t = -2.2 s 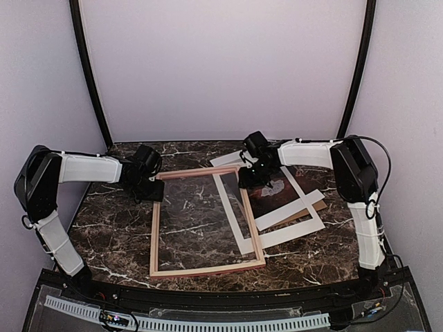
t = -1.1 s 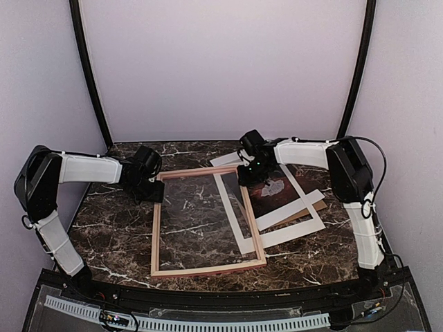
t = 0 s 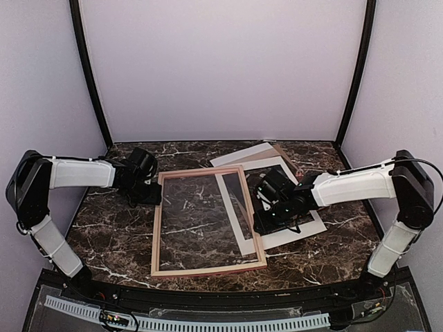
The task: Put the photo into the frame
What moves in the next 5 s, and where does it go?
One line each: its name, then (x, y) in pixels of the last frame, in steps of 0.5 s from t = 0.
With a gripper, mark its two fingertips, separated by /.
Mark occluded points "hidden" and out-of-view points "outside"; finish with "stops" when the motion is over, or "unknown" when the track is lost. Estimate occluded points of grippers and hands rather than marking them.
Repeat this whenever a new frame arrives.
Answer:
wooden picture frame: (204, 213) (203, 214) (203, 214) (203, 214) (203, 214) (203, 214) (198, 214) (192, 211) (185, 207) (174, 205) (165, 206)
white mat border: (264, 199) (265, 200) (265, 200) (265, 200) (265, 200) (265, 200) (265, 201) (260, 199) (254, 198) (257, 196) (260, 196)
robot's left gripper: (145, 199)/(161, 199) (144, 200)/(161, 201) (145, 200)/(161, 201) (145, 201)/(161, 202) (145, 205)/(160, 206) (152, 207)/(159, 207) (150, 204)/(154, 204) (138, 203)/(142, 202) (140, 198)/(143, 197) (130, 195)/(134, 195) (115, 196)/(119, 196)
robot's right gripper: (255, 229)/(269, 225) (253, 236)/(267, 232) (252, 237)/(266, 234) (252, 247)/(265, 244) (252, 250)/(264, 246) (249, 239)/(263, 236) (268, 210)/(283, 209) (286, 193)/(301, 194) (281, 182)/(297, 182) (284, 188)/(298, 186) (294, 188)/(299, 187)

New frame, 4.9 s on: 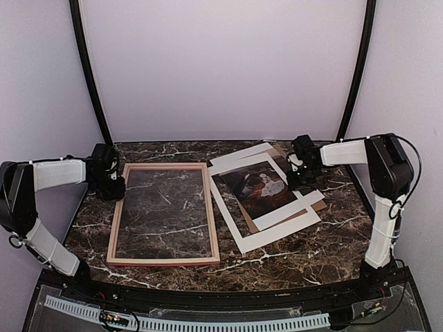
robot's left gripper: (119, 196)/(122, 196) (118, 198)/(122, 197) (121, 199)/(129, 198) (144, 175)/(163, 175) (216, 198)/(235, 202) (225, 220)/(245, 222) stops
robot's right gripper: (290, 188)/(297, 187) (303, 192)/(306, 192) (300, 194)/(308, 195) (305, 205)/(318, 207) (306, 213)/(321, 216) (305, 210)/(319, 213) (303, 210)/(314, 215) (305, 209)/(312, 215) (304, 206)/(310, 213) (295, 208)/(303, 212) (296, 210)/(300, 210)

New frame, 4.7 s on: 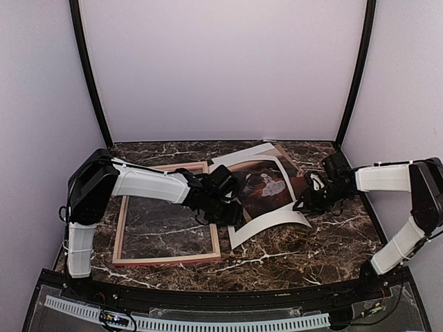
white mat border: (258, 190) (261, 192) (263, 194) (264, 196) (264, 196) (263, 193) (263, 191) (262, 190) (262, 188) (263, 186) (262, 181)
robot's left gripper: (227, 221)/(243, 222) (227, 221)/(244, 222) (227, 213)/(245, 216) (231, 213)/(249, 215) (232, 220)/(250, 222) (232, 220)/(248, 221) (232, 220)/(247, 220) (232, 220)/(247, 220) (233, 220)/(247, 221) (231, 219)/(248, 220) (222, 199)/(241, 199)
robot's right gripper: (294, 208)/(301, 211) (298, 208)/(302, 208) (304, 205)/(314, 205) (310, 208)/(326, 208) (307, 209)/(322, 212) (303, 213)/(313, 218) (303, 212)/(311, 217) (296, 212)/(305, 214) (300, 213)/(304, 213) (305, 213)/(308, 213) (305, 208)/(307, 208)

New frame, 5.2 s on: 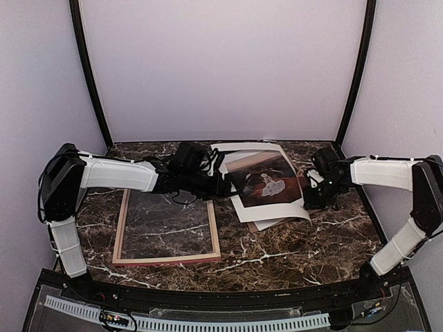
white mat border: (262, 177) (264, 176) (254, 184) (219, 186) (175, 196) (167, 204) stops
robot's left gripper: (226, 194)/(242, 191) (234, 185)/(240, 181) (236, 184)/(236, 184) (191, 175)/(191, 175) (137, 195)/(137, 195) (128, 208)/(128, 208) (131, 210)/(131, 210) (127, 212)/(136, 212) (119, 210)/(140, 212) (123, 200)/(145, 202) (181, 180)/(203, 181)
robot's right gripper: (304, 207)/(306, 207) (304, 210)/(306, 210) (298, 205)/(310, 206) (291, 183)/(307, 185) (284, 190)/(300, 192) (282, 193)/(298, 194) (282, 194)/(298, 195) (283, 195)/(299, 195) (284, 194)/(301, 195) (291, 189)/(310, 191) (306, 179)/(325, 184)

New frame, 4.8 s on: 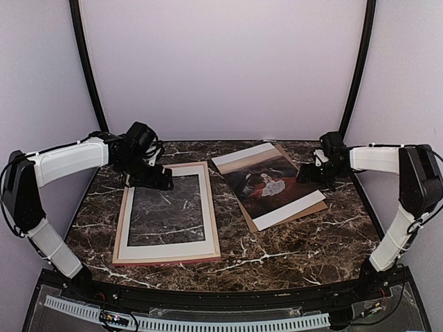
photo print with white margins: (265, 181) (265, 181) (265, 181) (265, 181) (265, 182) (265, 182) (266, 177) (270, 159) (251, 169) (215, 187) (214, 189)
robot's left gripper: (150, 185)/(173, 188) (213, 182)/(234, 183) (241, 200)/(260, 201) (247, 202)/(263, 201) (247, 203)/(263, 202) (248, 202)/(263, 202) (248, 203)/(263, 202) (232, 191)/(253, 191) (166, 161)/(185, 152) (162, 193)/(179, 181) (173, 200)/(183, 190)
robot's right gripper: (297, 180)/(317, 184) (310, 180)/(329, 186) (310, 185)/(327, 192) (310, 189)/(322, 194) (314, 190)/(322, 194) (314, 195)/(319, 199) (315, 194)/(315, 194) (307, 148)/(307, 148) (222, 186)/(222, 186) (203, 215)/(204, 215) (196, 219)/(197, 218)

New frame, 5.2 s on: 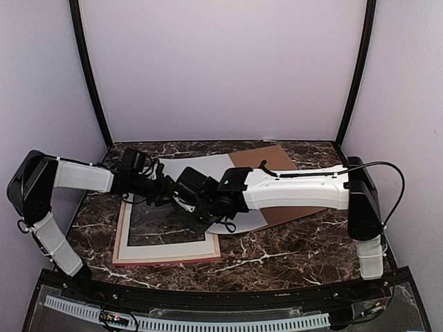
photo print with white margins: (213, 190) (212, 196) (180, 198) (169, 206) stops
robot's left gripper: (176, 199)/(183, 192) (179, 196)/(179, 196) (150, 192)/(150, 192) (136, 205)/(136, 204) (137, 202)/(137, 202) (139, 200)/(139, 200) (138, 201)/(138, 201) (138, 201)/(138, 201) (137, 203)/(140, 202) (129, 201)/(143, 197) (120, 196)/(139, 194)
robot's right gripper: (195, 220)/(196, 220) (189, 237)/(201, 226) (211, 221)/(228, 208) (237, 220)/(254, 210) (239, 222)/(256, 212) (240, 222)/(256, 212) (240, 222)/(256, 212) (241, 221)/(257, 211) (241, 221)/(258, 211) (241, 221)/(258, 211) (245, 220)/(263, 210)

